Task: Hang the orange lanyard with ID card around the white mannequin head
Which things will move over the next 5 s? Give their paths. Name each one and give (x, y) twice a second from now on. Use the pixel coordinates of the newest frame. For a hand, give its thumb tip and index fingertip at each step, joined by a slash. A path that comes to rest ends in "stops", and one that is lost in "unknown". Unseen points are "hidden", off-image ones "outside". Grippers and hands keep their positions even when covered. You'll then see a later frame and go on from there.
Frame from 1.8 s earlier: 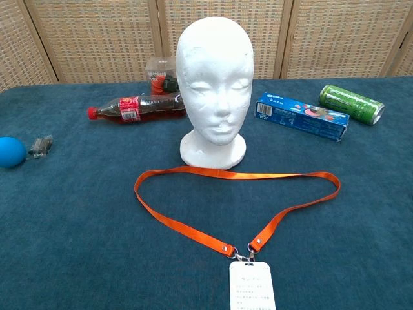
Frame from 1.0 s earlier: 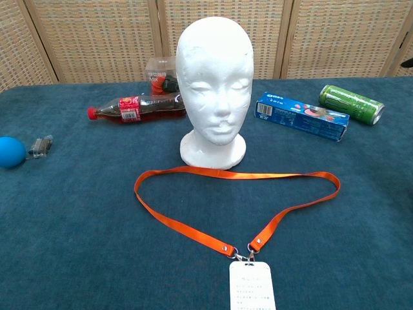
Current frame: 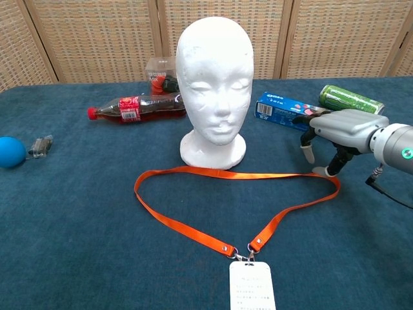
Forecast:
orange lanyard with ID card: (237, 239) (237, 239) (237, 239) (237, 238) (237, 236) (236, 234) (235, 233) (235, 232) (235, 232) (235, 232) (234, 229)
left robot hand: outside outside outside outside outside (56, 155)/(78, 115) (118, 167)/(134, 142) (150, 173)/(160, 161) (156, 175)/(161, 168) (156, 171)/(158, 169) (149, 159)/(152, 156)
right robot hand: (313, 170)/(312, 162) (308, 176)/(306, 170) (306, 177)/(306, 173) (305, 174)/(306, 172) (303, 164)/(304, 162) (301, 155)/(302, 153) (300, 152)/(302, 150) (301, 150)/(302, 148) (302, 149)/(303, 147) (302, 148)/(303, 146) (302, 143)/(304, 141)

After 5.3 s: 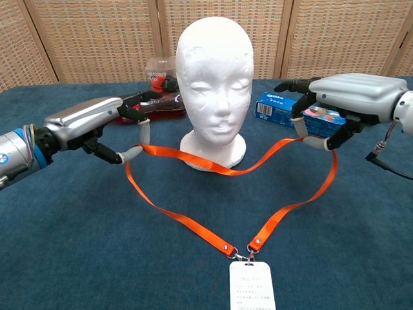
orange lanyard with ID card: (233, 226) (229, 207) (220, 149) (218, 98) (218, 96) (221, 110) (230, 161) stops
left robot hand: (141, 148)/(145, 145) (136, 98)/(140, 94) (127, 41)/(131, 37) (126, 10)/(129, 6) (129, 16)/(134, 11) (131, 36)/(141, 23) (120, 37)/(134, 0) outside outside outside outside
right robot hand: (303, 139)/(305, 136) (310, 108)/(309, 105) (311, 38)/(310, 36) (316, 0)/(314, 0) outside outside (314, 2)/(308, 0) outside (397, 98)/(380, 75) (325, 173)/(292, 161) (272, 193)/(247, 185)

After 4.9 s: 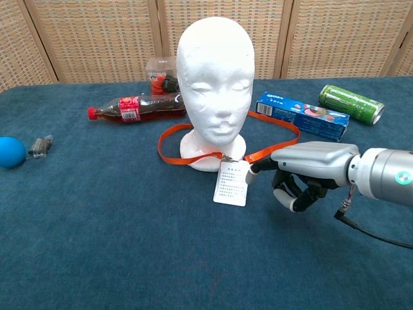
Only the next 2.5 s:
orange lanyard with ID card: (230, 161) (231, 164) (226, 175) (225, 196) stops
right robot hand: (274, 191)/(248, 182) (263, 203)/(241, 198) (256, 222)/(233, 218) (264, 254)/(236, 252) (313, 184)/(280, 177) (412, 97)/(383, 54)

